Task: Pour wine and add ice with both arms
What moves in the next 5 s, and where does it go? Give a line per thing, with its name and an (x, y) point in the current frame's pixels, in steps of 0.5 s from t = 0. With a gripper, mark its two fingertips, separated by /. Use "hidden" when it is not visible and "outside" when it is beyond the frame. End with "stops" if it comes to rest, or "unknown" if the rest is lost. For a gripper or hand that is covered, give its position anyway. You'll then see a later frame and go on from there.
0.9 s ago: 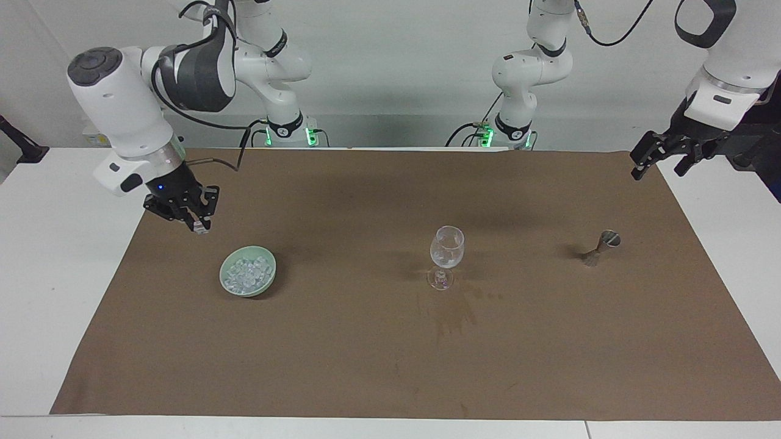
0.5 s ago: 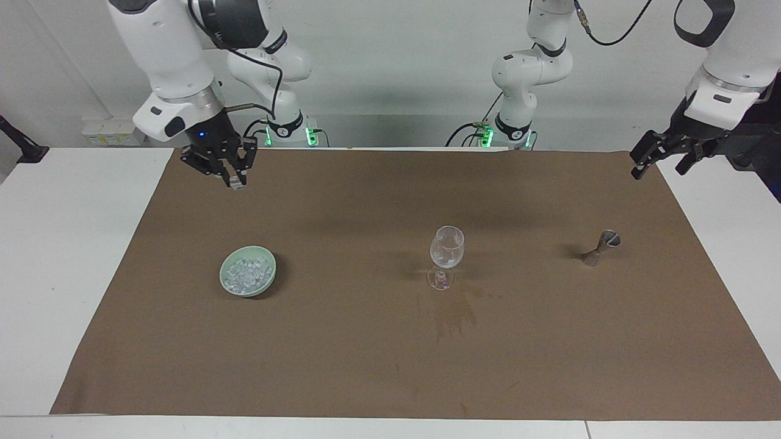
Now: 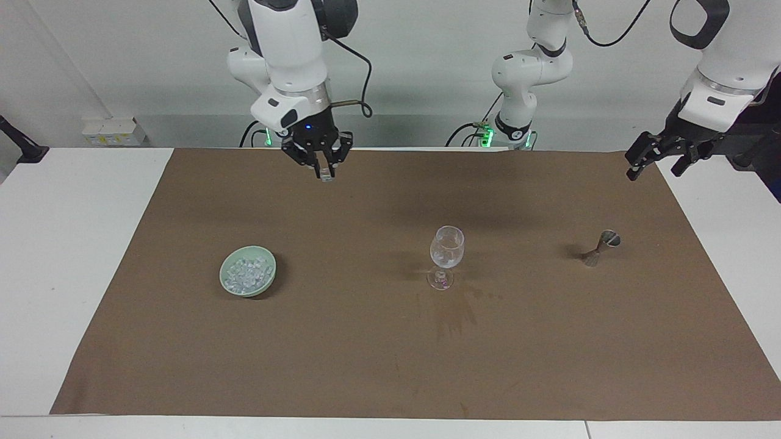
clear ice cube: (326, 176) (389, 196) (423, 212) (444, 225) (447, 234) (449, 234) (447, 248) (447, 255) stops
robot's right gripper: (318, 175)/(330, 174) (384, 196)/(394, 196) (421, 211)/(432, 210) (439, 229)/(449, 228) (443, 237)/(454, 236) (445, 235)/(456, 234) (443, 235)/(458, 234) (437, 233)/(470, 229) (393, 249)/(437, 247) (332, 243)/(375, 250) (266, 212)/(309, 223)

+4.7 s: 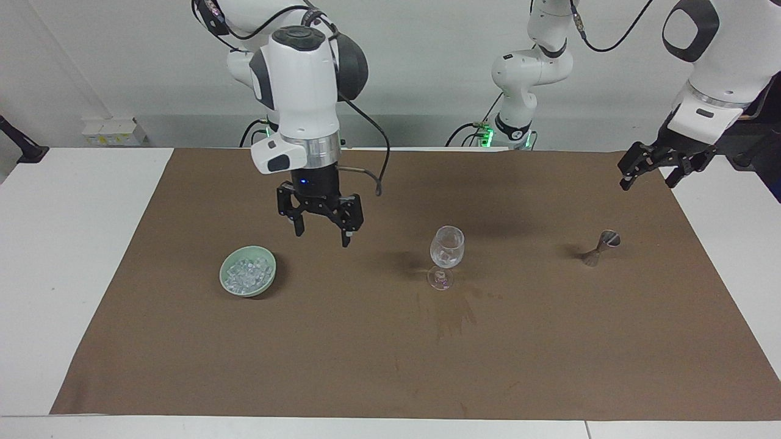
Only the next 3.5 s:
robot's right gripper: (302, 233)/(344, 243) (242, 194)/(286, 205) (183, 166)/(229, 174) (172, 156)/(216, 163) (178, 155)/(220, 159) (175, 148)/(217, 153) stops

